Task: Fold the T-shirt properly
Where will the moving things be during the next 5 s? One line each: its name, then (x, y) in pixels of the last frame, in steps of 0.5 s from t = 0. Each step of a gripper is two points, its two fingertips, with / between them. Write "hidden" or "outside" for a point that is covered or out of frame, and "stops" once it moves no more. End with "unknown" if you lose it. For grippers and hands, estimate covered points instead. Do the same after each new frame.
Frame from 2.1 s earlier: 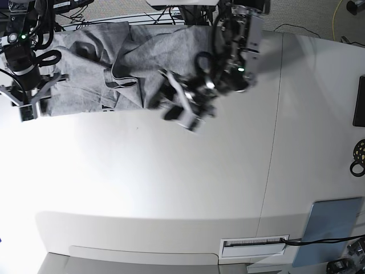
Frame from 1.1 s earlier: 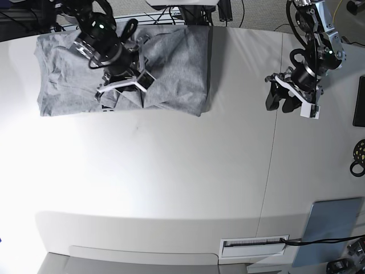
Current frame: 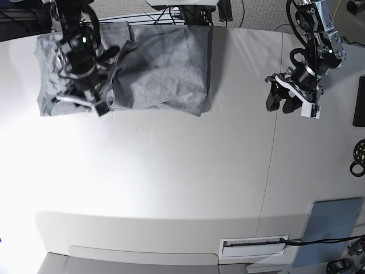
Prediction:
robot's left gripper: (284, 113)/(270, 111) (285, 113)/(270, 111) (286, 114)/(271, 112) (286, 114)/(271, 112) (286, 114)/(271, 112) (285, 112)/(271, 110) (285, 113)/(271, 110) (285, 113)/(271, 110) (282, 114)/(267, 111) (274, 116)/(260, 111) (274, 116)/(260, 111)
robot's right gripper: (100, 97)/(91, 102) (112, 49)/(105, 56) (123, 32)/(117, 40) (135, 41)/(130, 49) (137, 44)/(136, 45) (107, 34)/(106, 35) (107, 31)/(106, 33) (114, 33)/(104, 43) (63, 81)/(50, 85) (51, 60)/(34, 63) (47, 66)/(33, 65)

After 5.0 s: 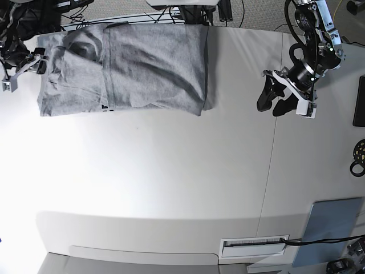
grey printed T-shirt: (124, 68) (124, 68) (125, 68) (141, 67) (165, 64) (189, 61) (195, 62) (189, 65) (187, 68) (184, 75) (195, 75)
robot's left gripper: (274, 116)/(260, 111) (274, 116)/(260, 111) (275, 115)/(261, 110) (277, 113)/(263, 108) (279, 113)/(265, 109) (279, 112)/(265, 108) (268, 78)/(257, 73) (240, 68)/(240, 68) (228, 59)/(227, 58) (225, 90)/(224, 90) (210, 97)/(209, 97)
robot's right gripper: (47, 66)/(33, 65) (54, 64)/(43, 61) (75, 66)/(66, 65) (60, 82)/(58, 82) (127, 90)/(124, 91) (191, 53)/(189, 55) (169, 69)/(166, 71) (160, 74)/(158, 76) (160, 74)/(157, 76) (161, 75)/(158, 77) (206, 73)/(203, 75)

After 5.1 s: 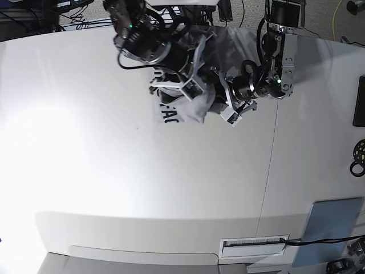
grey printed T-shirt: (197, 75) (197, 74) (202, 82) (204, 86) (204, 87) (204, 87) (204, 87) (204, 87) (204, 87) (210, 90) (213, 92)
robot's left gripper: (210, 97)/(209, 97) (209, 97)/(209, 97) (213, 104)/(213, 104) (256, 123)/(243, 117) (247, 123)/(237, 114) (216, 115)/(205, 102) (246, 135)/(241, 132) (225, 120)/(213, 106) (219, 116)/(206, 104) (257, 134)/(255, 133) (282, 130)/(265, 125)
robot's right gripper: (210, 73)/(208, 75) (229, 64)/(219, 74) (236, 67)/(226, 78) (177, 99)/(165, 106) (98, 105)/(86, 107) (92, 102)/(79, 104) stops

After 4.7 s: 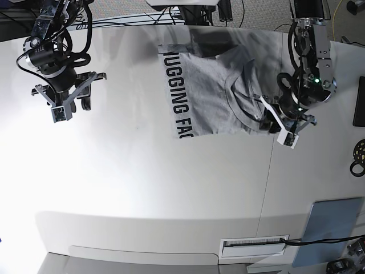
grey printed T-shirt: (213, 92) (212, 92) (212, 92) (212, 92) (212, 92) (215, 94) (217, 93) (218, 92) (218, 92) (219, 95) (219, 112)
robot's left gripper: (269, 133)/(261, 130) (260, 122)/(245, 112) (260, 86)/(247, 76) (257, 58)/(245, 47) (246, 63)/(233, 50) (247, 62)/(243, 58) (265, 62)/(254, 51) (252, 68)/(252, 68) (239, 52)/(239, 51) (241, 61)/(241, 61) (255, 109)/(255, 109)
robot's right gripper: (92, 101)/(79, 104) (92, 101)/(79, 103) (99, 102)/(87, 105) (100, 103)/(87, 106) (100, 103)/(87, 105) (97, 102)/(84, 105) (97, 102)/(84, 105) (118, 118)/(115, 119) (172, 145)/(172, 146) (178, 134)/(178, 135) (160, 123)/(160, 123)

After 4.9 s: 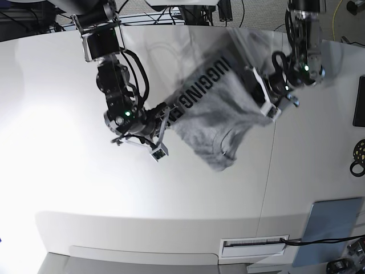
grey printed T-shirt: (219, 108) (218, 122) stops
robot's left gripper: (253, 100)/(253, 100) (256, 132)/(256, 132) (246, 142)/(245, 142) (268, 139)/(268, 138) (306, 89)/(306, 89) (289, 3)/(289, 3) outside outside outside outside outside
robot's right gripper: (161, 126)/(161, 127) (166, 102)/(165, 102) (182, 90)/(181, 90) (140, 106)/(140, 107) (83, 70)/(82, 70) (80, 0)/(80, 0) outside outside outside outside outside

